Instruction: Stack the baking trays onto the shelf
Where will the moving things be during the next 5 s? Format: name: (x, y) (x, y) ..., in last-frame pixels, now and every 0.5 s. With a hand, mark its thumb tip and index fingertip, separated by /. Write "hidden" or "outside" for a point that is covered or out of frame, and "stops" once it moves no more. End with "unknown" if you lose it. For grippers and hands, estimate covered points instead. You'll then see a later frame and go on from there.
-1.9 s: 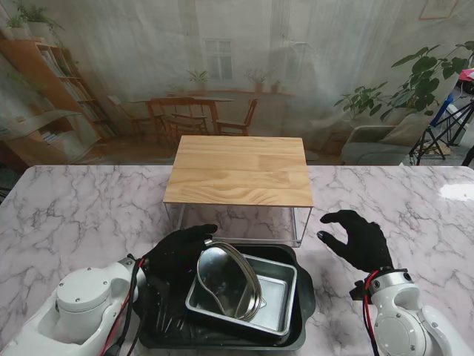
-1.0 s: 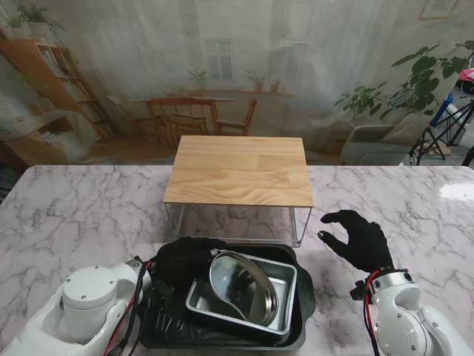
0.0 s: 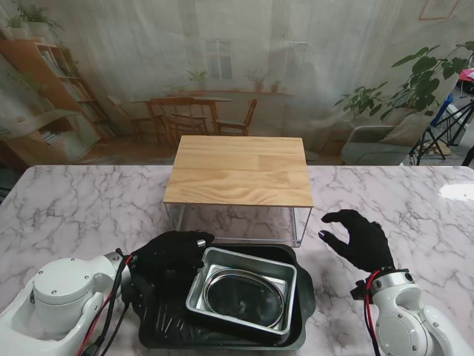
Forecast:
left hand: (204, 243)/(213, 237) (186, 216)/(199, 211) (132, 185)/(146, 174) (103, 190)/(111, 180) (109, 206)/(111, 198) (128, 232)/(120, 214) (144, 258)/(134, 237) (156, 263)/(148, 244) (164, 265)/(155, 247) (170, 266)/(159, 250) (166, 271)/(159, 252)
right hand: (319, 234)/(322, 220) (320, 234)/(322, 219) (321, 233)/(323, 218) (319, 234)/(321, 220) (317, 235)/(322, 219) (316, 249)/(331, 225) (324, 262)/(333, 230) (312, 271)/(324, 241) (302, 274)/(314, 246) (291, 279)/(301, 251) (290, 280)/(300, 252)

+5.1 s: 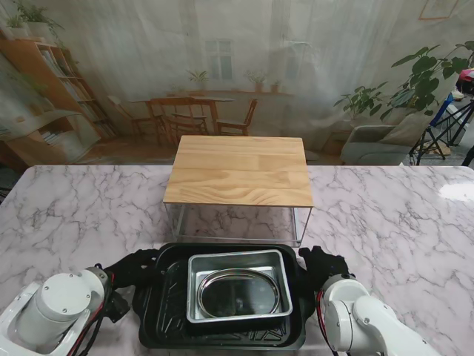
left hand: (165, 272)/(159, 252) (167, 272)/(159, 252) (167, 272)/(160, 253) (167, 272)/(160, 254) (166, 272)/(158, 255) (167, 270)/(157, 255) (171, 269)/(157, 256) (174, 267)/(159, 256) (169, 269)/(158, 257) (167, 272)/(156, 258) (164, 267)/(153, 253)

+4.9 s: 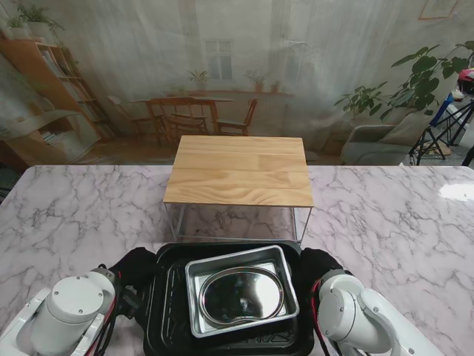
steel kidney-shaped dish: (241, 295) (240, 291) (241, 291) (238, 301) (235, 293) (235, 269) (236, 244) (238, 222) (238, 209) (236, 197) (236, 190)
silver rectangular baking pan: (240, 291) (239, 287) (239, 289) (239, 297) (236, 290) (236, 266) (236, 241) (238, 218) (238, 203) (237, 191) (237, 183)
large black baking tray: (229, 300) (227, 295) (228, 286) (228, 283) (226, 273) (228, 249) (229, 224) (231, 202) (230, 189) (230, 177) (229, 169)
left hand: (164, 268)/(155, 255) (161, 262)/(150, 247) (157, 252)/(148, 238) (157, 248)/(148, 234) (151, 236)/(142, 222) (154, 212)/(145, 198) (157, 189)/(149, 175) (160, 166)/(152, 153) (159, 155)/(150, 141) (159, 140)/(150, 128) (162, 132)/(152, 119)
right hand: (293, 277)/(302, 252) (295, 271)/(305, 245) (297, 259)/(307, 234) (299, 256)/(309, 230) (301, 247)/(310, 221) (303, 225)/(312, 199) (303, 202)/(312, 176) (304, 181)/(314, 155) (303, 166)/(313, 140) (302, 155)/(313, 130) (300, 151)/(311, 126)

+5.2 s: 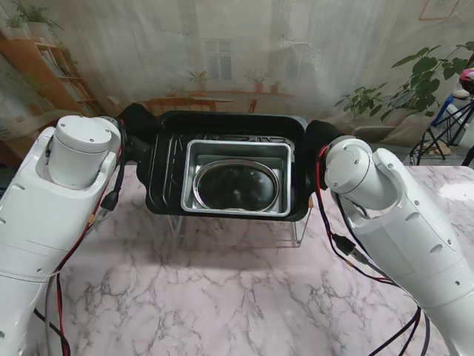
silver rectangular baking pan: (237, 179) (237, 175) (236, 171) stops
left hand: (164, 128)/(153, 115) (167, 130)/(156, 117) (171, 131)/(159, 118) (175, 132)/(161, 120) (181, 126)/(164, 120) (184, 118)/(165, 118) (168, 107)/(158, 106) (143, 104)/(145, 100) (148, 144)/(156, 136) (153, 168)/(157, 159) (152, 168)/(156, 159)
right hand: (299, 149)/(310, 125) (297, 148)/(309, 126) (296, 146)/(307, 127) (294, 144)/(305, 128) (290, 138)/(306, 128) (289, 131)/(308, 125) (302, 127)/(312, 121) (307, 143)/(305, 130) (295, 179)/(288, 159) (291, 202)/(286, 185) (292, 205)/(287, 189)

